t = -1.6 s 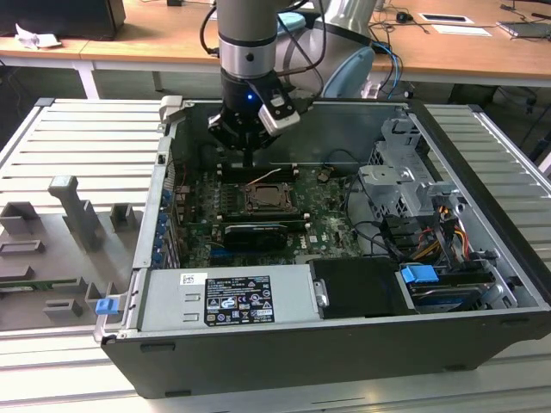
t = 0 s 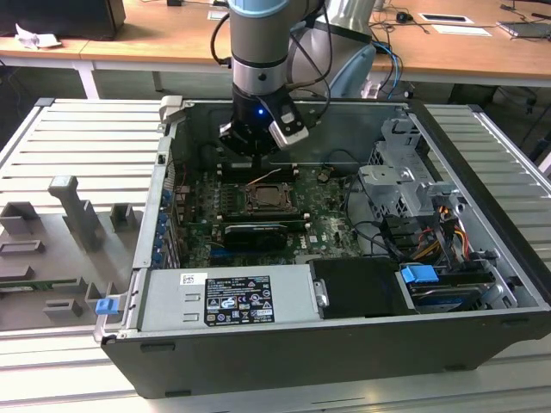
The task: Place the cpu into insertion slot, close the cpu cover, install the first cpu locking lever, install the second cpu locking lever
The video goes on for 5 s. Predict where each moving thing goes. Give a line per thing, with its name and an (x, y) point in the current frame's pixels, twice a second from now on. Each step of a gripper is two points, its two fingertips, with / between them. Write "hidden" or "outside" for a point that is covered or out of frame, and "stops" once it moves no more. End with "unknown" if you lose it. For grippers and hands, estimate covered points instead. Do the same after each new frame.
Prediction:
gripper: (256, 171)/(256, 171) (257, 173)/(256, 173) (257, 173)/(256, 173) (257, 174)/(257, 174) (258, 174)/(258, 174) (263, 175)/(262, 175) (266, 175)/(265, 175) (269, 176)/(269, 176) (272, 178)/(272, 178) stops

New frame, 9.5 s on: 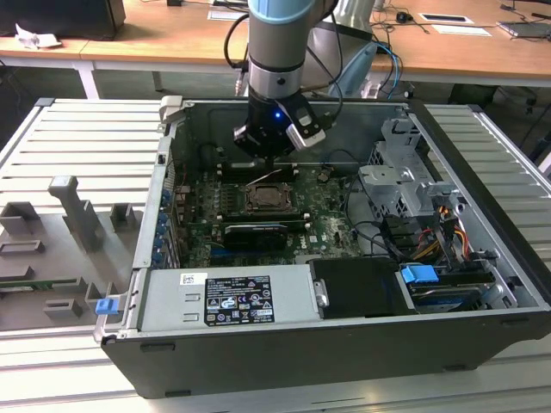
gripper: (268, 173)/(267, 173) (268, 174)/(268, 174) (271, 177)/(271, 177) (273, 179)/(273, 179) stops

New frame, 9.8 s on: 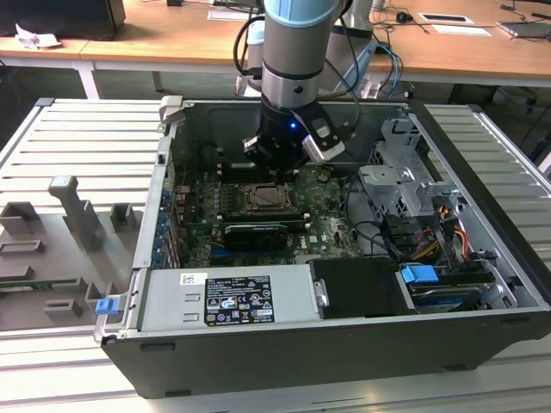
gripper: (279, 186)/(279, 186) (280, 186)/(279, 186) (280, 189)/(280, 189) (281, 189)/(280, 189) (280, 192)/(280, 192) (278, 199)/(278, 199) (275, 204)/(275, 204) (263, 206)/(263, 206) (262, 210)/(261, 210) (259, 211)/(259, 211) (253, 213)/(253, 213)

